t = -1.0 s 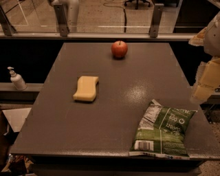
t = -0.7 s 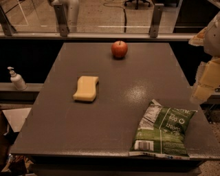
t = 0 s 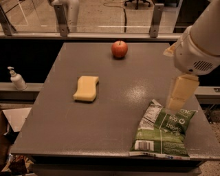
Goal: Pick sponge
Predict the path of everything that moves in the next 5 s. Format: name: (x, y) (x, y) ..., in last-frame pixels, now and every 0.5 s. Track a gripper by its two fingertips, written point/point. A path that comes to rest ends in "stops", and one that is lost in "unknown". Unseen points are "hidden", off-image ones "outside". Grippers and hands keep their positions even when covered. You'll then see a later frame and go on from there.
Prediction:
yellow sponge: (86, 89) (86, 89) (86, 89) (86, 89) (86, 89) (86, 89) (86, 89) (87, 88) (87, 87) (90, 82) (92, 76)
robot gripper: (170, 112)/(165, 53) (148, 119)/(142, 62) (126, 125)/(122, 71) (109, 127)/(107, 76) (96, 126)/(95, 77) (87, 121)/(86, 74) (84, 112)/(84, 71) (85, 103)/(85, 72) (87, 95)/(87, 78) (89, 89)/(90, 77) (92, 81)/(92, 71)

